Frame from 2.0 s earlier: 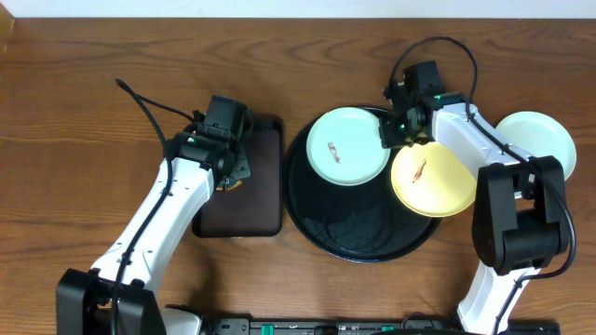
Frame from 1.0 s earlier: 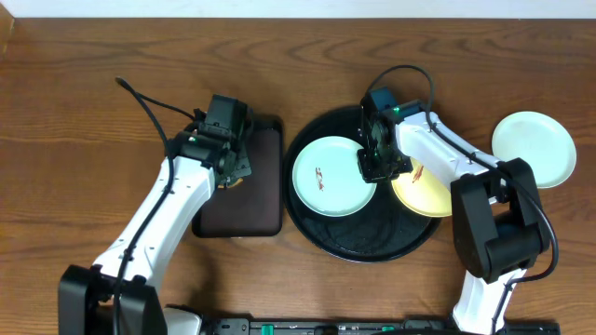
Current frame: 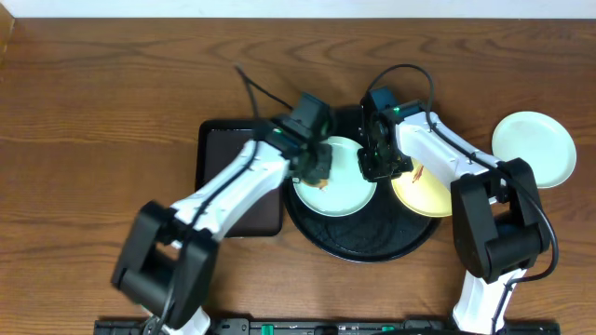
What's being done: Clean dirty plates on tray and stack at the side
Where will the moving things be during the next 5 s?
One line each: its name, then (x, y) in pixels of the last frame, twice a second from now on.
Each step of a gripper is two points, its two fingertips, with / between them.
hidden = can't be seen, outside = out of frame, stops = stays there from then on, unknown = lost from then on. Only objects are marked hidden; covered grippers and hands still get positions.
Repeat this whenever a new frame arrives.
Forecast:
mint green plate: (334, 176) (334, 176) (334, 176) (334, 176) (334, 176) (335, 178) (336, 180) (336, 181) (338, 172) (362, 147) (354, 132)
yellow plate: (434, 177) (434, 177) (434, 177) (434, 177) (434, 177) (434, 172) (435, 166) (434, 164) (432, 171) stops
green and yellow sponge: (315, 170) (317, 172) (318, 172) (315, 172) (320, 174) (299, 172) (270, 168) (246, 166) (238, 169) stops
robot's left gripper: (315, 167)/(317, 167) (313, 170)/(317, 170) (314, 170)/(316, 170) (311, 170)/(313, 171) (318, 174)/(320, 174) (341, 193)/(343, 193) (300, 130)/(301, 130) (240, 167)/(242, 166) (232, 168)/(236, 167) stops
robot's right gripper: (373, 177)/(379, 176) (373, 177)/(379, 176) (373, 177)/(378, 176) (373, 177)/(378, 176) (373, 177)/(378, 176) (373, 177)/(378, 176) (372, 177)/(380, 176) (373, 174)/(373, 174) (381, 156)/(381, 156) (406, 140)/(406, 140) (372, 137)/(372, 137)

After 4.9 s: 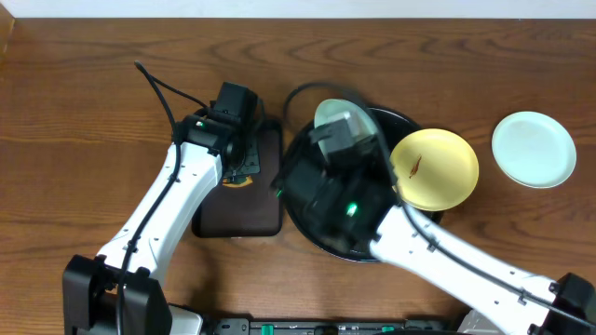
mint green plate: (347, 134) (378, 122) (409, 110) (443, 109) (481, 126) (520, 142) (535, 149) stops
yellow plate: (434, 169) (434, 169) (434, 169) (434, 169) (434, 169) (434, 169) (433, 170) (429, 170) (401, 166) (366, 172) (359, 174)
green and yellow sponge: (238, 167) (238, 167) (238, 167) (238, 167) (238, 167) (238, 167) (238, 167) (238, 167) (238, 167) (251, 167) (271, 159)
robot's left gripper: (232, 166)/(236, 165) (232, 166)/(236, 165) (232, 166)/(236, 165) (232, 166)/(236, 165) (232, 166)/(236, 165) (232, 166)/(236, 165) (232, 166)/(236, 166) (231, 166)/(236, 166) (232, 166)/(236, 166) (247, 165)/(249, 164) (269, 158)/(271, 158)
robot's right gripper: (378, 136)/(378, 136) (373, 134)/(373, 134) (395, 125)/(395, 125) (555, 121)/(555, 121) (570, 164)/(570, 164) (551, 147)/(567, 162) (474, 173)/(495, 179) (468, 179)/(476, 182) (444, 173)/(444, 173) (408, 170)/(408, 170) (399, 169)/(399, 169)

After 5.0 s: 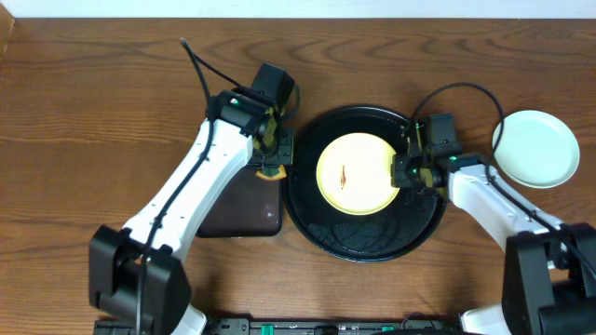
yellow plate: (359, 174) (358, 176) (358, 177) (358, 177) (358, 177) (358, 177) (358, 177) (358, 177) (361, 176) (365, 163) (373, 134)
green and yellow sponge: (271, 159) (314, 156) (335, 164) (343, 179) (343, 178) (342, 181) (315, 161) (289, 142) (264, 159) (250, 168) (250, 168)
robot's left gripper: (269, 158)/(271, 158) (299, 146)/(301, 146) (342, 174)/(343, 174) (337, 176)/(343, 178) (336, 175)/(338, 175) (339, 180)/(341, 180) (367, 173)/(368, 173) (288, 140)/(289, 140) (249, 170)/(251, 169) (244, 167)/(247, 167) (244, 167)/(247, 167)
robot's right gripper: (399, 169)/(399, 169) (396, 172)/(396, 172) (396, 172)/(396, 172) (396, 172)/(396, 172) (396, 172)/(396, 172) (396, 172)/(396, 172) (396, 172)/(396, 172) (395, 174)/(398, 174) (395, 172)/(395, 172) (429, 132)/(429, 132) (414, 128)/(414, 128)

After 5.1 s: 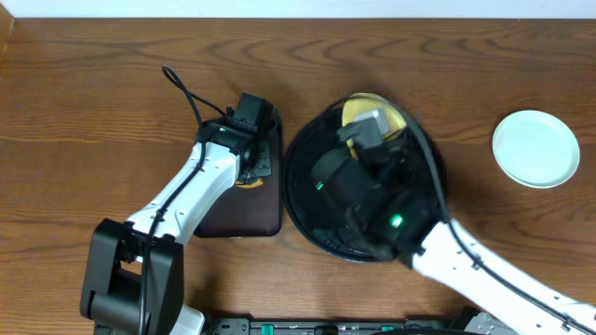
yellow plate: (374, 128) (368, 140) (398, 130) (483, 114) (527, 142) (536, 148) stops
robot's left gripper: (244, 167)/(247, 167) (244, 167)/(247, 167) (245, 164)/(248, 164) (245, 163)/(248, 163) (244, 163)/(248, 163) (238, 161)/(242, 161) (222, 167)/(256, 167) stops
robot's right gripper: (407, 130)/(407, 130) (402, 133)/(402, 133) (414, 130)/(414, 130) outside (575, 170)/(578, 173) (549, 136)/(560, 147) (477, 127)/(510, 143) (471, 136)/(509, 155) (471, 135)/(510, 155) (446, 122)/(502, 117) (479, 170)/(557, 158)

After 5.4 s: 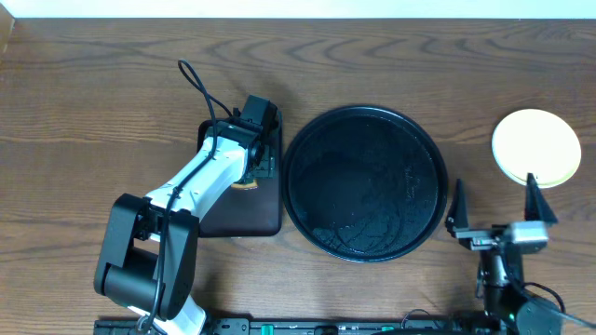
robot's left gripper: (221, 167)/(257, 167) (221, 167)/(257, 167) (221, 167)/(257, 167) (219, 166)/(256, 166) (195, 133)/(239, 127) (102, 187)/(152, 167) (100, 188)/(134, 174) (140, 177)/(174, 174) (171, 196)/(205, 186) stops
robot's right gripper: (462, 179)/(527, 175) (437, 191)/(490, 186) stops

